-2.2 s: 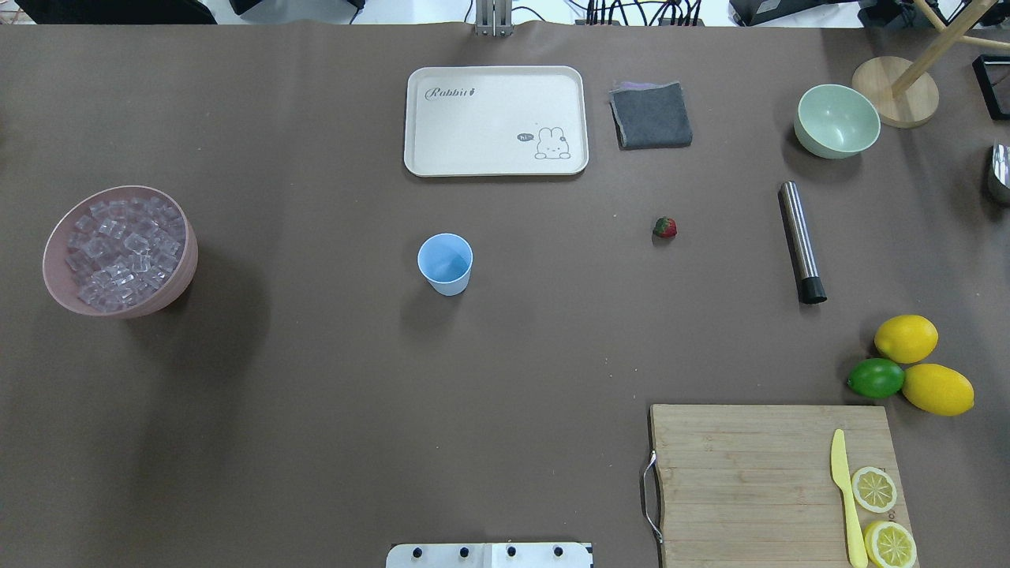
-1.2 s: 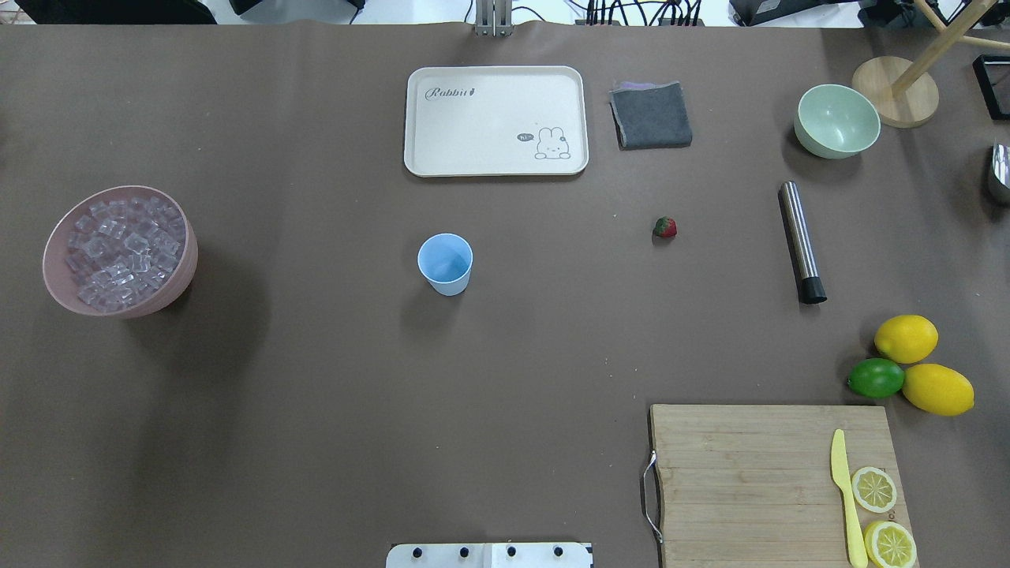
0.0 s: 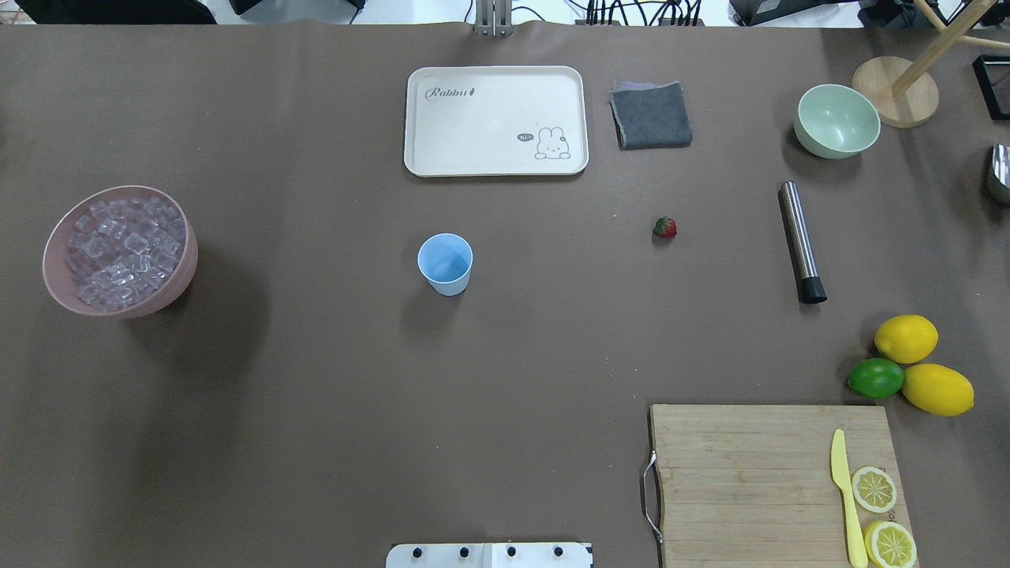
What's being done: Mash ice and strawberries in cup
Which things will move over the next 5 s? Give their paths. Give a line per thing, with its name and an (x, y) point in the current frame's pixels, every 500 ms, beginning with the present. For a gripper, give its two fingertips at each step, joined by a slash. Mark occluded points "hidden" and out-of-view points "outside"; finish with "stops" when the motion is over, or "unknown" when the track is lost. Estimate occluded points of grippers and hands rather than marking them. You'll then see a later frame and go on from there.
robot's left gripper: outside outside outside outside (22, 170)/(87, 176) (92, 202)/(152, 208) (102, 218)/(159, 224) (112, 229)/(168, 235) (120, 235)/(165, 240) (116, 239)/(162, 244) (115, 243)/(160, 248)

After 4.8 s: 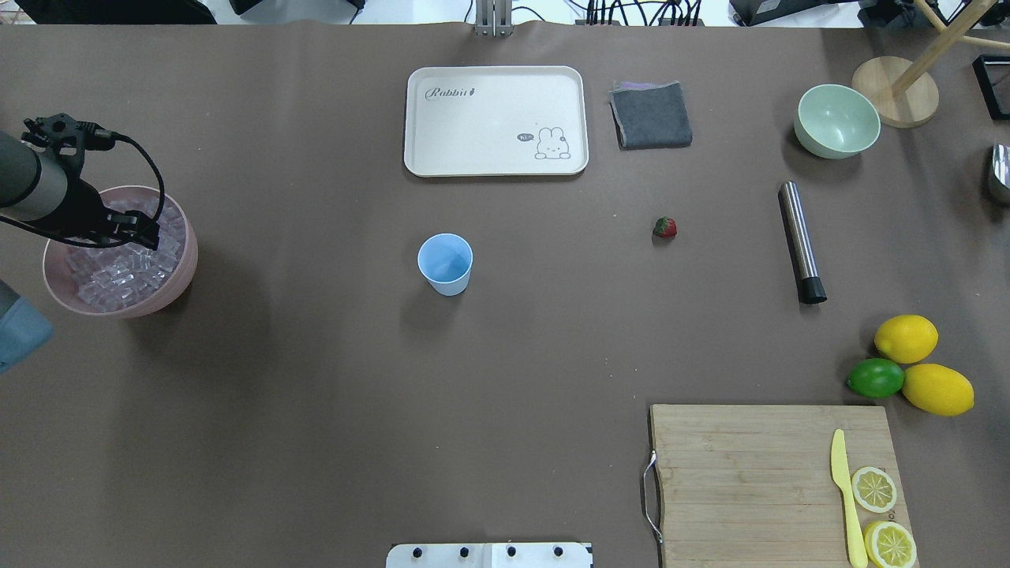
clear ice cube: (137, 245) (144, 247) (151, 249) (150, 251) (147, 252) (147, 250) (120, 224) (135, 188) (286, 191) (406, 236) (450, 252)
robot's left gripper: (115, 241)/(160, 246) (121, 252)/(165, 256) (125, 257)/(169, 260) (126, 258)/(165, 261) (131, 261)/(158, 263) (140, 259)/(154, 260) (118, 233)/(134, 234) (117, 188)/(132, 189) (280, 185)/(295, 184) (406, 241)/(421, 240) (439, 252)/(455, 251)

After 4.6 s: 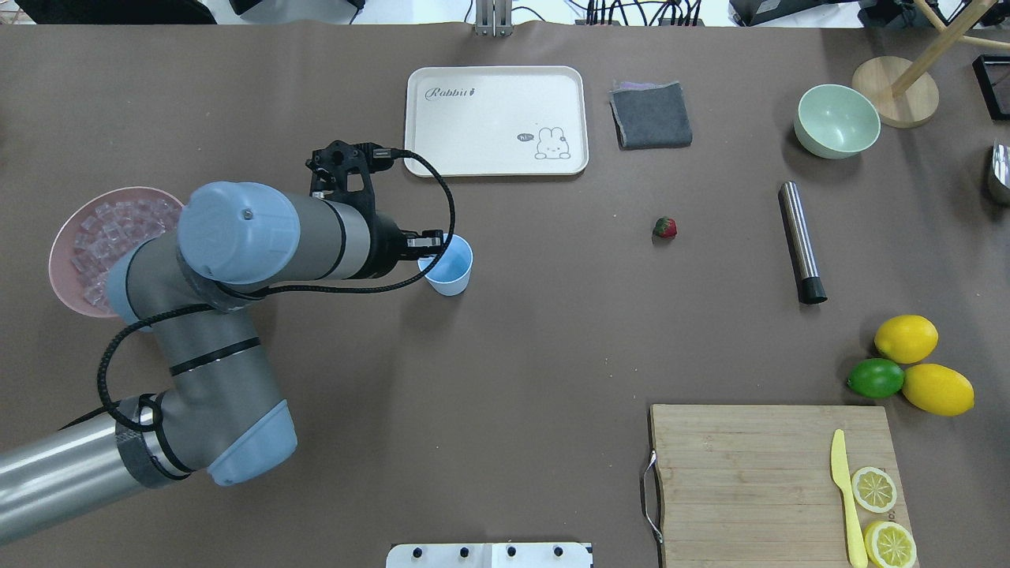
clear ice cube: (437, 249) (453, 253) (454, 255) (454, 257) (449, 263) (442, 270) stops
robot's left gripper: (422, 249)/(437, 248) (439, 252)/(454, 251) (436, 252)/(451, 250) (441, 254)/(458, 253) (414, 243)/(467, 238) (323, 198)/(385, 197) (206, 200)/(274, 210) (142, 220)/(208, 229) (105, 229)/(169, 236) (96, 231)/(151, 238) (106, 238)/(155, 244)

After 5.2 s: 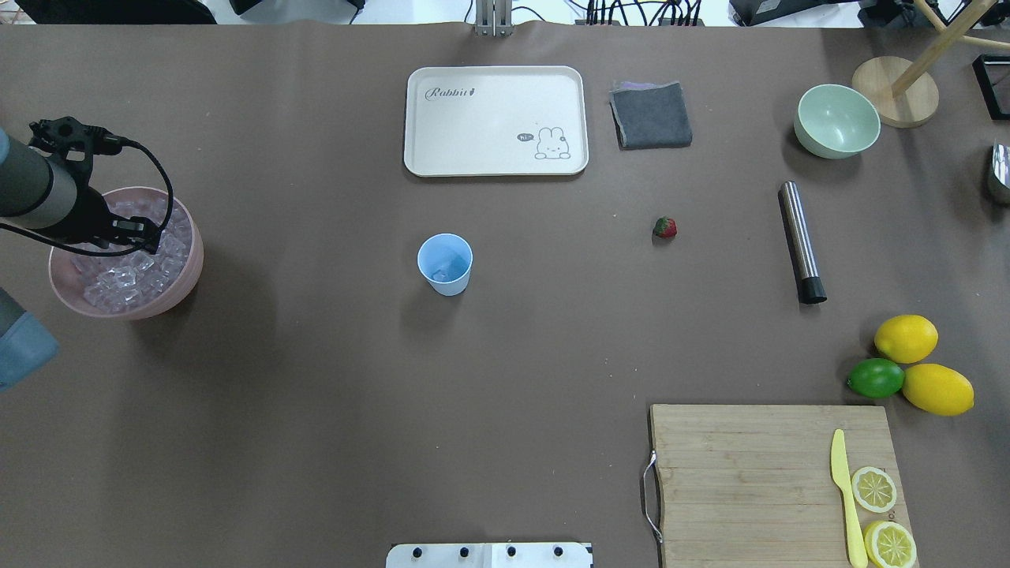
clear ice cube: (159, 254) (159, 254) (158, 255) (156, 255) (153, 254) (150, 222) (146, 189) (147, 158) (276, 190) (403, 223) (456, 246)
robot's left gripper: (112, 243)/(158, 249) (125, 255)/(166, 261) (123, 257)/(162, 265) (124, 258)/(160, 266) (131, 259)/(158, 264) (133, 256)/(153, 260) (92, 211)/(113, 215) (139, 158)/(160, 160) (300, 167)/(320, 165) (405, 233)/(425, 231) (437, 248)/(457, 247)

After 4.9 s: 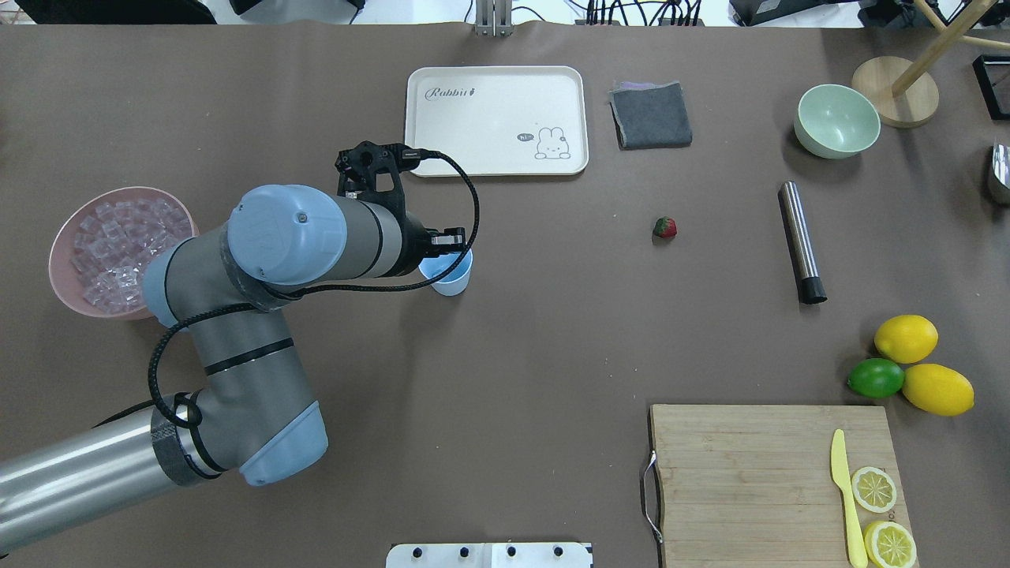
robot's left gripper: (437, 248)/(457, 246) (436, 246)/(455, 244) (415, 239)/(465, 235) (328, 187)/(391, 187) (154, 182)/(224, 185) (51, 218)/(124, 211) (62, 245)/(130, 229) (88, 263)/(148, 248) (106, 269)/(153, 258) (113, 269)/(150, 261) (114, 269)/(149, 261)

